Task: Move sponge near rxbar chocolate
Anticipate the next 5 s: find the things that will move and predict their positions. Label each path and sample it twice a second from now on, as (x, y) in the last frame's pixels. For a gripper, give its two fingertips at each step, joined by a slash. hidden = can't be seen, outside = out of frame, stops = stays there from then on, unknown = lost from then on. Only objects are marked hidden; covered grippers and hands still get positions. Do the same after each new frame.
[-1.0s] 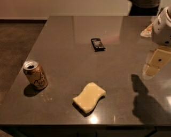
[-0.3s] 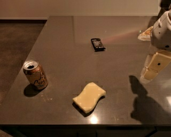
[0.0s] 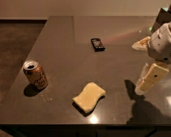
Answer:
yellow sponge: (89, 97) (89, 97) (89, 97) (89, 97) (89, 97) (89, 97) (89, 95) (93, 82) (98, 68) (98, 57) (99, 52)
white gripper with beige fingers: (133, 47)/(138, 93) (116, 57)/(124, 106) (104, 62)/(112, 111) (94, 65)/(101, 112) (89, 69)/(96, 115) (89, 74)/(95, 113) (89, 81)/(92, 106) (94, 69)/(97, 90) (99, 58)/(101, 74) (98, 51)/(100, 62) (98, 47)/(99, 56)

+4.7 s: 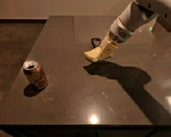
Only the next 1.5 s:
yellow sponge: (98, 54) (99, 50) (100, 48) (100, 47)
white gripper with beige fingers: (98, 49)/(99, 59) (99, 45)/(99, 55) (99, 44)/(100, 53) (99, 44)/(100, 53)

